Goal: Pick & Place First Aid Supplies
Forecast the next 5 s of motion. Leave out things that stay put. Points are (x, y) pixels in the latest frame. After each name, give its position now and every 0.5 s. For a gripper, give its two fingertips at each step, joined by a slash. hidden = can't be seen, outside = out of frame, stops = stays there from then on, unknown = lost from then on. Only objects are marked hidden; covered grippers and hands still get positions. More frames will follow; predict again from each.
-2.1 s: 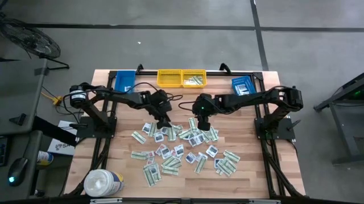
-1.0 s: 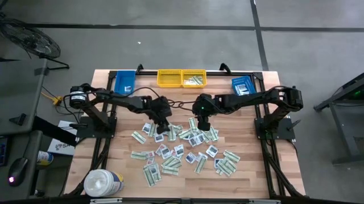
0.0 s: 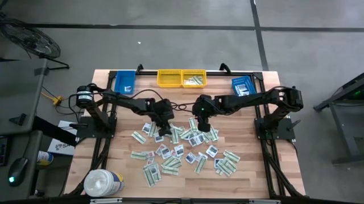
green and white bandage strip: (174, 135) (175, 136) (175, 136) (175, 138) (176, 139) (178, 132) (181, 126) (188, 118) (189, 117) (191, 117) (196, 96)
robot's left gripper: (171, 128)/(172, 134) (171, 129)/(173, 134) (172, 130)/(173, 135) (173, 132)/(173, 136) (173, 134)/(173, 134) (173, 132)/(173, 132) (178, 121)/(178, 121) (182, 115)/(182, 115) (183, 114)/(183, 114) (180, 109)/(180, 114) (175, 107)/(176, 112)
robot's right gripper: (195, 119)/(195, 114) (195, 119)/(195, 114) (195, 119)/(195, 114) (195, 119)/(195, 114) (195, 119)/(195, 114) (195, 119)/(195, 114) (190, 121)/(190, 116) (187, 122)/(187, 117) (188, 117)/(188, 117) (190, 115)/(190, 115) (197, 95)/(197, 95)

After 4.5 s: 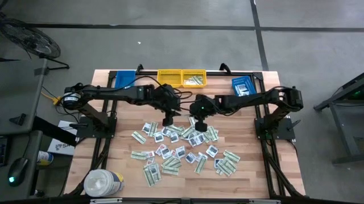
green and white bandage strip: (191, 117) (196, 96) (199, 79) (192, 76) (193, 82) (193, 82) (193, 82) (193, 82) (193, 82) (193, 82) hidden
green and white bandage strip: (193, 122) (193, 122) (193, 122) (193, 122) (193, 122) (193, 122) (193, 122) (193, 122) (193, 122) (192, 122) (190, 113)
robot's right gripper: (190, 115)/(190, 115) (197, 95)/(197, 95) (198, 79)/(198, 79) (194, 78)/(194, 78) (198, 79)/(198, 79) (200, 84)/(201, 80) (200, 108)/(199, 104) (195, 117)/(194, 113) (192, 121)/(191, 116) (194, 122)/(193, 120) (195, 116)/(195, 116)

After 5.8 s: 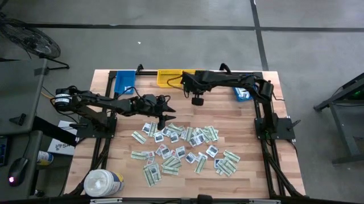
green and white bandage strip: (188, 92) (191, 85) (194, 79) stops
robot's right gripper: (197, 90)/(197, 90) (194, 76)/(194, 76) (196, 75)/(196, 75) (194, 78)/(196, 77) (196, 81)/(199, 78) (194, 111)/(195, 106) (192, 125)/(193, 122) (192, 127)/(194, 124) (191, 128)/(193, 126) (191, 131)/(193, 129) (190, 132)/(192, 129)

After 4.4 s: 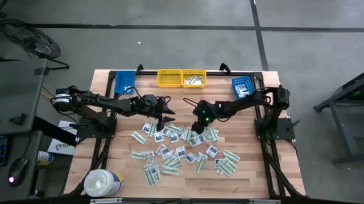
green and white bandage strip: (189, 134) (188, 134) (188, 135) (186, 135) (186, 130) (189, 111) (192, 86) (193, 77) stops
robot's right gripper: (191, 131)/(193, 128) (190, 132)/(192, 129) (191, 131)/(192, 130) (190, 130)/(190, 130) (189, 127)/(189, 127) (192, 108)/(192, 108) (198, 80)/(198, 80) (194, 73)/(194, 73) (194, 76)/(194, 76) (193, 79)/(196, 77) (206, 81)/(210, 79)

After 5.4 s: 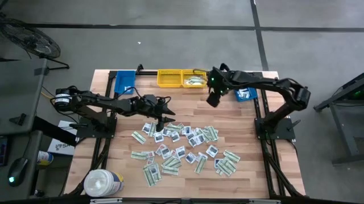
green and white bandage strip: (213, 133) (213, 133) (213, 133) (212, 133) (212, 133) (209, 130) (202, 108) (198, 85) (197, 77) stops
robot's right gripper: (211, 97)/(214, 93) (214, 121)/(214, 116) (211, 128)/(211, 123) (212, 130)/(212, 125) (212, 128)/(212, 128) (208, 125)/(208, 125) (202, 102)/(202, 102) (200, 79)/(200, 79) (200, 74)/(200, 74) stops

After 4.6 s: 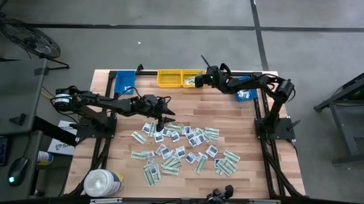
robot's right gripper: (201, 76)/(201, 76) (201, 76)/(201, 76) (199, 76)/(201, 76) (206, 88)/(208, 87) (218, 113)/(219, 111) (217, 126)/(216, 123) (219, 130)/(219, 126) (217, 133)/(217, 128) (217, 131)/(220, 127) (217, 132)/(217, 127) (217, 132)/(217, 127)

